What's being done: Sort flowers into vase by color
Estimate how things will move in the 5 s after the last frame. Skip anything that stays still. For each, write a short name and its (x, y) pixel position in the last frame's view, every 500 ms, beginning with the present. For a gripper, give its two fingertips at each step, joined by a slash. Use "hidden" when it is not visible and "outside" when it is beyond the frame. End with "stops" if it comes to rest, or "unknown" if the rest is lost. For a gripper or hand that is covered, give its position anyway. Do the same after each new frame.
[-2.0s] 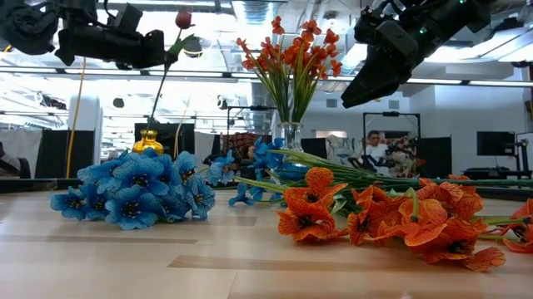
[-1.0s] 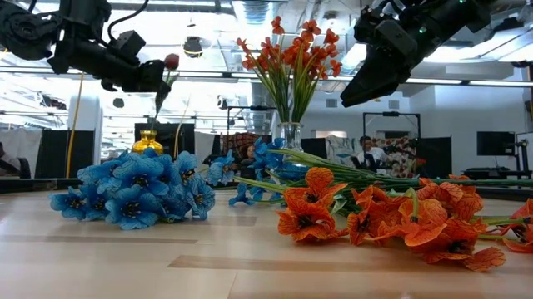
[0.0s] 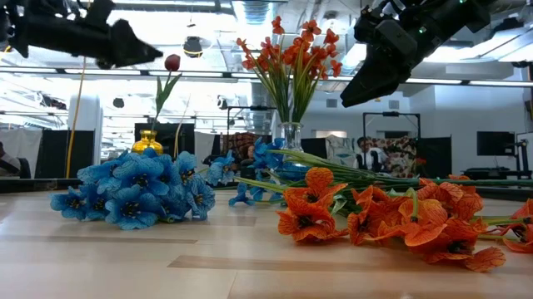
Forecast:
robot's left gripper: (158, 60)/(165, 55) (196, 68)/(199, 63) (227, 100)/(233, 101) (243, 127)/(250, 132) (237, 152)/(240, 164) (245, 160)/(250, 172) (231, 168)/(234, 180) (228, 171)/(232, 181) (228, 178)/(232, 189) (224, 183)/(230, 190) (224, 187)/(227, 191)

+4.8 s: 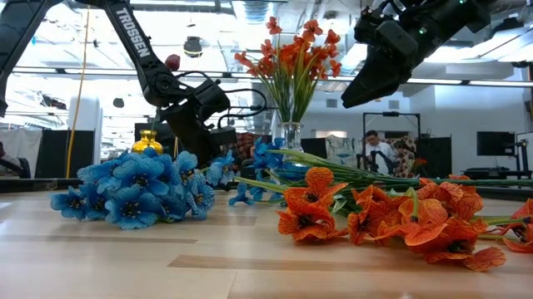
blue flower bunch: (239, 174) (239, 174) (239, 174) (239, 174) (239, 174) (237, 174) (230, 175) (223, 171) (216, 150) (209, 118) (204, 74)
robot's left gripper: (223, 185)/(228, 191) (225, 190)/(227, 192) (224, 192)/(224, 193) (224, 194)/(224, 194) (209, 192)/(209, 192) (193, 196)/(193, 196) (170, 182)/(170, 182) (145, 170)/(145, 170) (145, 134)/(145, 134) (128, 105)/(128, 105) (112, 70)/(112, 70)
robot's right gripper: (342, 101)/(344, 108) (342, 101)/(344, 108) (342, 101)/(344, 108) (342, 101)/(344, 108) (342, 101)/(344, 108) (342, 101)/(344, 108) (342, 101)/(344, 108) (342, 101)/(344, 108) (338, 96)/(342, 105) (333, 75)/(334, 88) (321, 44)/(320, 66)

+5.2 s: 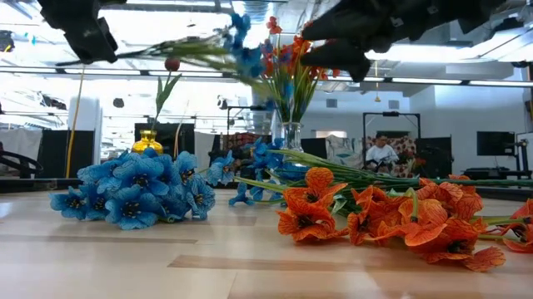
blue flower bunch: (202, 56) (167, 0) (154, 0) (147, 0) (146, 0) (158, 2) (173, 4) (173, 7) (146, 4) (119, 1) hidden
robot's left gripper: (111, 58)/(111, 58) (136, 14)/(136, 14) outside outside outside outside (194, 7)/outside outside outside outside outside
robot's right gripper: (300, 42)/(300, 66) (239, 13)/(243, 45) outside outside outside outside outside outside outside outside/(192, 6) outside/(197, 12)

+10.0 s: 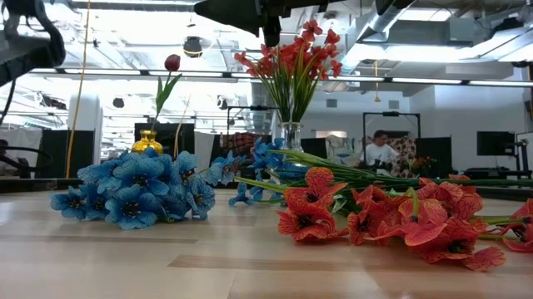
blue flower bunch: (137, 190) (137, 190) (137, 190) (137, 190) (137, 190) (138, 190) (138, 190) (139, 190) (143, 189) (153, 187) (154, 153)
robot's left gripper: outside outside (111, 4)/outside (135, 44)/(122, 33) (138, 92)/(123, 84) (131, 141)/(114, 137) (120, 177)/(100, 173) (118, 183)/(96, 179) (117, 198)/(98, 196) (109, 197)/(108, 197) (114, 160)/(114, 160)
robot's right gripper: outside/(197, 13) outside/(197, 13) outside/(197, 14) outside/(197, 10) outside/(211, 2) outside outside stops

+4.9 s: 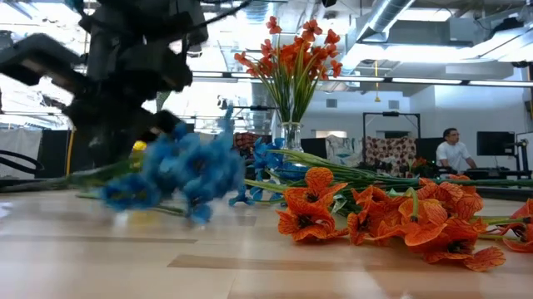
blue flower bunch: (151, 172) (167, 76) (167, 26) (143, 9) (110, 3) (85, 3) hidden hidden hidden hidden hidden
robot's left gripper: (107, 177)/(106, 177) (136, 90)/(136, 90) (154, 37)/(154, 37) (154, 1)/(154, 1) outside outside outside outside outside outside outside

